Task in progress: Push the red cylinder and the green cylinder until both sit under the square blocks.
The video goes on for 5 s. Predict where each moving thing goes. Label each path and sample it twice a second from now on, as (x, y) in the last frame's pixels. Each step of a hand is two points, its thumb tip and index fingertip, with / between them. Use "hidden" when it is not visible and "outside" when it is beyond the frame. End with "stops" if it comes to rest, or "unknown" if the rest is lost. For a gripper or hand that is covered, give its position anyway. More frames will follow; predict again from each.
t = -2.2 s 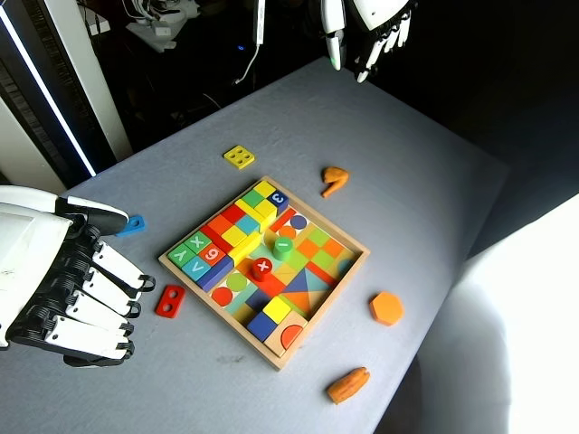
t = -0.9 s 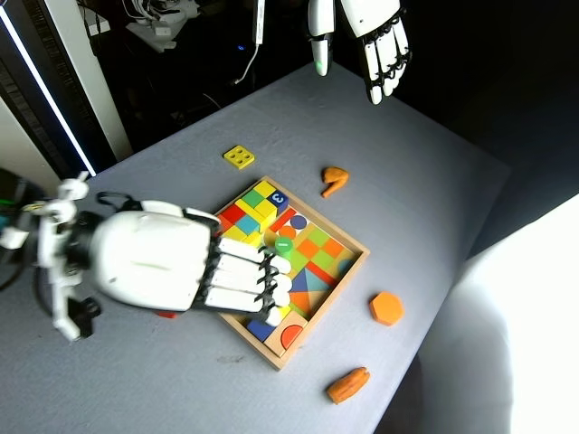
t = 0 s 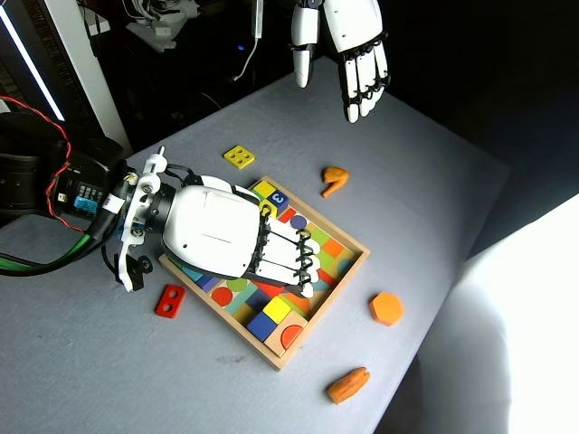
red cylinder with white cross: hidden hidden hidden (261, 269) (261, 269) (261, 269) (261, 269) hidden hidden hidden (250, 271)
left robot hand: (258, 203)/(317, 248) (256, 199)/(315, 243) (254, 196)/(313, 241) (254, 192)/(313, 236) (253, 192)/(300, 239) (252, 195)/(288, 245) (254, 203)/(283, 252) (252, 207)/(279, 256) (249, 209)/(275, 259) (238, 214)/(270, 261) (218, 221)/(258, 263)

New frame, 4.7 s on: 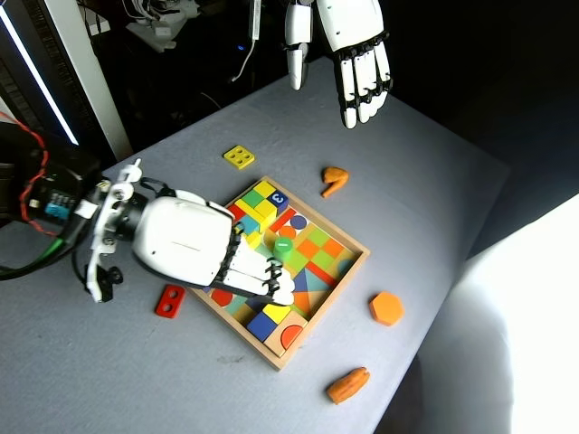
red cylinder with white cross: hidden (250, 271) hidden hidden hidden (220, 290) stops
left robot hand: (231, 217)/(267, 261) (209, 223)/(252, 265) (205, 227)/(242, 271) (202, 231)/(231, 277) (227, 211)/(258, 256) (253, 191)/(286, 235) (266, 184)/(299, 228) (268, 186)/(297, 233) (259, 192)/(285, 240) (242, 200)/(270, 249) (224, 208)/(255, 257)

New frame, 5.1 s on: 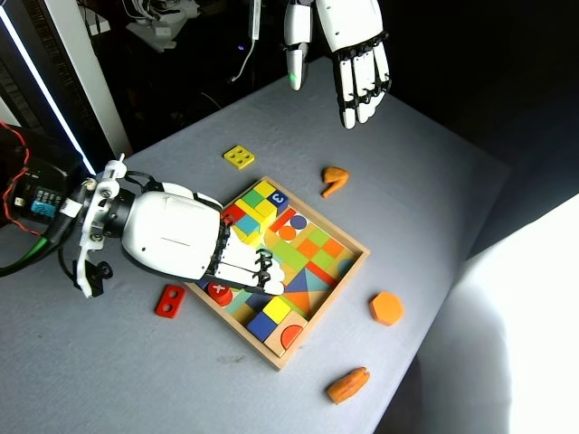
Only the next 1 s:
left robot hand: (221, 210)/(252, 259) (214, 208)/(244, 264) (228, 193)/(263, 245)

